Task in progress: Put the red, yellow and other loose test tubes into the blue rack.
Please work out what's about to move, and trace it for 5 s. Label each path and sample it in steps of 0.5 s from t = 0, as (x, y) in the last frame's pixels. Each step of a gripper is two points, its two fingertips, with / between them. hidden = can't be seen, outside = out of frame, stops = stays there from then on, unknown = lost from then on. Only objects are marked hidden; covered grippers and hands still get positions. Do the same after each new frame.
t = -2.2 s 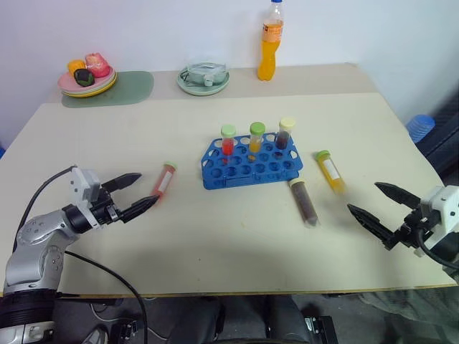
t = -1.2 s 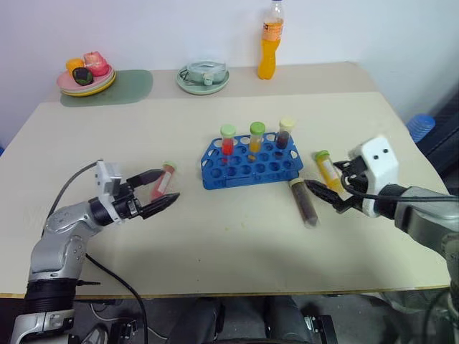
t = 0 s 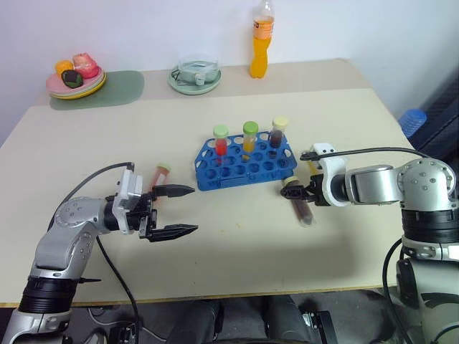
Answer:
dark brown test tube with cream cap: (299, 201) (298, 203) (290, 202) (283, 160) (279, 133) (278, 141) (279, 142) (282, 143) (281, 144) (280, 146) (282, 156)
left gripper: (195, 190)/(199, 226) (196, 193)/(199, 230) (196, 195)/(199, 231) (200, 189)/(206, 224) (202, 177)/(212, 209) (200, 166)/(214, 196) (200, 166)/(215, 194) (201, 166)/(216, 195) (201, 166)/(216, 195) (202, 165)/(217, 194) (205, 164)/(220, 193)
right gripper: (280, 192)/(313, 182) (285, 198)/(307, 189) (279, 199)/(292, 189) (272, 155)/(288, 147) (269, 128)/(287, 123) (268, 136)/(285, 131) (270, 136)/(287, 131) (274, 137)/(290, 132) (269, 140)/(289, 134) (263, 147)/(290, 136) (273, 159)/(301, 141)

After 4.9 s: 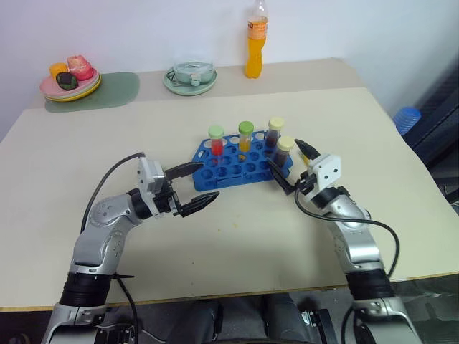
yellow test tube with green cap: (316, 168) (321, 169) (323, 169) (324, 169) (325, 168) (304, 183) (279, 202) (263, 216) stops
left gripper: (204, 163)/(219, 192) (209, 168)/(224, 197) (212, 173)/(225, 203) (214, 178)/(226, 209) (217, 183)/(227, 216) (216, 180)/(227, 211) (215, 176)/(227, 206) (210, 173)/(224, 201) (207, 176)/(221, 206) (204, 180)/(217, 210) (204, 185)/(216, 215)
right gripper: (267, 158)/(295, 139) (298, 164)/(325, 149) (305, 166)/(331, 152) (310, 168)/(331, 156) (316, 169)/(331, 159) (295, 174)/(308, 162) (271, 179)/(280, 167) (250, 179)/(258, 166) (251, 196)/(262, 177) (252, 213)/(267, 187) (250, 220)/(262, 193)

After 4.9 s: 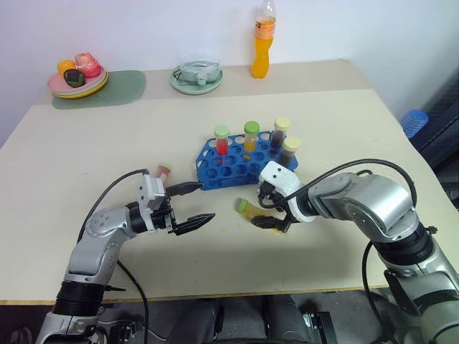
yellow test tube with green cap: (263, 216) (263, 216) (264, 214) (247, 206) (242, 163) (244, 144) (247, 147) (249, 152) (251, 157) (254, 159) (258, 159)
left gripper: (204, 184)/(216, 214) (203, 187)/(215, 217) (203, 188)/(214, 218) (203, 182)/(215, 211) (204, 176)/(217, 204) (203, 173)/(216, 200) (201, 174)/(214, 202) (196, 170)/(211, 196) (192, 167)/(209, 191) (184, 164)/(192, 183) (177, 164)/(167, 174)
right gripper: (251, 221)/(263, 193) (246, 219)/(260, 192) (253, 215)/(263, 203) (236, 209)/(242, 193) (231, 163)/(244, 152) (234, 141)/(249, 134) (238, 144)/(253, 138) (237, 151)/(257, 139) (235, 159)/(261, 141) (246, 173)/(269, 149) (262, 189)/(279, 158)

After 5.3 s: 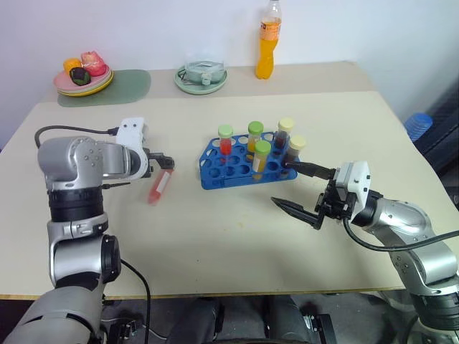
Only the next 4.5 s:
red test tube with pale green cap: (161, 183) (158, 182) (155, 180) (152, 178) (178, 138) (201, 137) (222, 146) (235, 154) (236, 156) (234, 161)
left gripper: (174, 164)/(152, 169) (170, 170)/(149, 171) (167, 172)/(148, 172) (164, 174)/(146, 172) (174, 130)/(186, 134) (194, 128)/(212, 134) (215, 138)/(232, 144) (228, 148)/(245, 153) (230, 149)/(250, 159) (222, 147)/(244, 169)
right gripper: (271, 198)/(285, 164) (271, 196)/(287, 163) (271, 196)/(287, 163) (271, 196)/(288, 163) (274, 196)/(290, 163) (283, 200)/(302, 168) (293, 205)/(315, 175) (300, 209)/(323, 180) (300, 207)/(323, 178) (300, 205)/(324, 176)

